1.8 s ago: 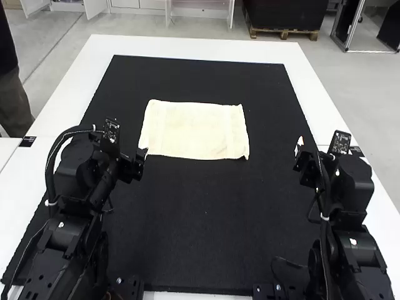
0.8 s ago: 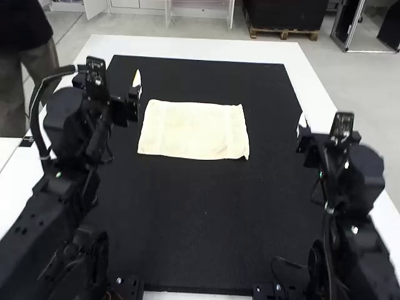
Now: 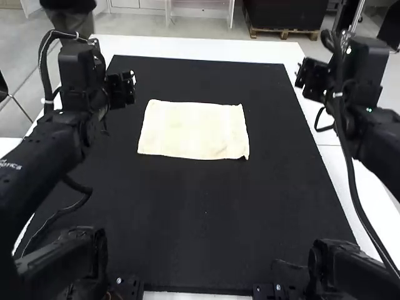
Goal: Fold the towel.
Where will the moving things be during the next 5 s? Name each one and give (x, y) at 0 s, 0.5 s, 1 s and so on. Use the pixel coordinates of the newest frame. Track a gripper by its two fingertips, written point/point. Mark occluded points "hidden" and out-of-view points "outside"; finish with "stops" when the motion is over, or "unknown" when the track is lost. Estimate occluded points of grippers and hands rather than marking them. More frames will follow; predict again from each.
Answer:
robot's left gripper: (101, 82)/(130, 73) (113, 87)/(140, 78) (109, 84)/(135, 74) (108, 80)/(134, 70) (120, 71)/(144, 62) (127, 62)/(150, 52) (128, 62)/(150, 52) (128, 66)/(150, 56) stops
robot's right gripper: (300, 61)/(329, 66) (282, 80)/(307, 85) (257, 84)/(278, 88) (240, 82)/(260, 87) (236, 74)/(254, 80) (236, 83)/(253, 89) (234, 86)/(251, 91) (237, 92)/(254, 97) (235, 90)/(252, 95) (231, 95)/(248, 100) (230, 102)/(246, 106)

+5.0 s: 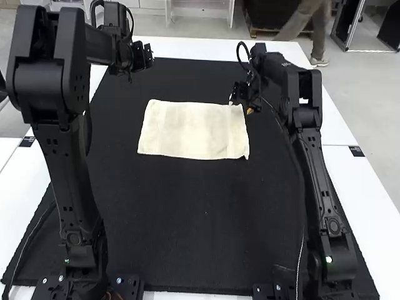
robot's right gripper: (230, 102)/(246, 106) (227, 97)/(241, 102) (226, 98)/(241, 103) (227, 97)/(243, 103) (231, 97)/(246, 103) (229, 99)/(244, 104) (229, 100)/(238, 104) (231, 101)/(233, 103) (228, 101)/(236, 104) (231, 99)/(242, 103) (234, 98)/(245, 102)

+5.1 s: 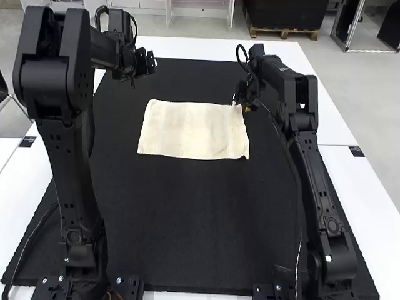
robot's left gripper: (132, 72)/(153, 63) (132, 72)/(153, 63) (132, 72)/(153, 63) (132, 72)/(153, 63) (135, 76)/(156, 66) (145, 88)/(163, 76) (140, 102)/(157, 89) (141, 100)/(157, 87) (147, 105)/(164, 93) stops
robot's right gripper: (234, 100)/(245, 104) (233, 101)/(244, 104) (233, 102)/(238, 103) (234, 103)/(234, 103) (234, 104)/(234, 104) (233, 104)/(233, 104) (232, 105)/(232, 105) (232, 102)/(232, 102) stops

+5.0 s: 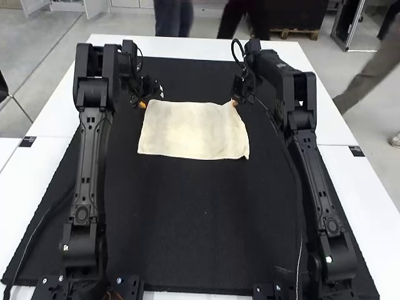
cream towel: (194, 130) (194, 130) (194, 130) (194, 131) (194, 131) (194, 131) (194, 131) (194, 131) (193, 126) (195, 124) (193, 121)
robot's left gripper: (144, 105)/(161, 93) (146, 105)/(162, 94) (147, 105)/(165, 95) (152, 105)/(167, 97) (162, 105)/(170, 102) (159, 103)/(165, 100) (157, 102)/(160, 101) (156, 102)/(156, 102) (155, 91)/(155, 91) (156, 96)/(156, 96) (156, 82)/(156, 82)
robot's right gripper: (232, 99)/(232, 99) (231, 99)/(231, 99) (231, 99)/(231, 99) (230, 99)/(230, 99) (230, 99)/(230, 99) (230, 99)/(230, 99) (230, 99)/(230, 99) (230, 99)/(230, 99) (233, 98)/(233, 98) (235, 78)/(235, 78) (235, 85)/(235, 85)

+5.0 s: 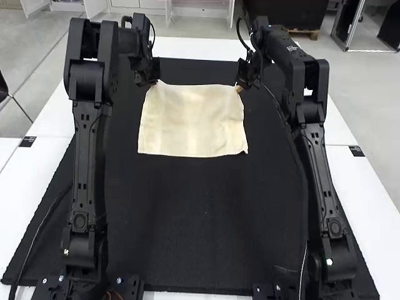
cream towel: (193, 121) (193, 122) (195, 118) (193, 119) (194, 122) (195, 129) (195, 130) (195, 131) (194, 132) stops
robot's left gripper: (156, 82)/(156, 82) (154, 87)/(154, 87) (154, 83)/(154, 83) (154, 80)/(154, 80) (153, 90)/(153, 90) (155, 102)/(155, 102) (155, 101)/(155, 101) (154, 105)/(154, 105) (153, 107)/(153, 107) (153, 113)/(153, 113) (152, 111)/(152, 111)
robot's right gripper: (235, 85)/(235, 85) (236, 90)/(236, 90) (239, 75)/(239, 75) (241, 83)/(241, 83) (243, 92)/(243, 92) (244, 98)/(244, 98) (246, 98)/(246, 98) (247, 102)/(247, 102) (247, 113)/(248, 113) (248, 111)/(248, 111) (247, 116)/(247, 116)

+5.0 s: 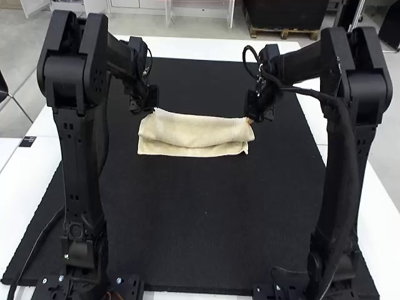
robot's left gripper: (152, 111)/(152, 111) (152, 116)/(152, 116) (152, 117)/(152, 117) (152, 122)/(152, 122) (152, 125)/(152, 125) (149, 125)/(154, 124) (138, 126)/(159, 122) (137, 125)/(159, 120) (137, 119)/(159, 115) (136, 104)/(159, 100) (136, 99)/(159, 95)
robot's right gripper: (247, 116)/(247, 116) (247, 120)/(247, 120) (247, 123)/(247, 123) (246, 125)/(246, 125) (246, 130)/(246, 130) (246, 131)/(246, 131) (239, 130)/(256, 132) (238, 130)/(257, 132) (238, 127)/(257, 130) (237, 128)/(255, 132) (235, 124)/(253, 130)

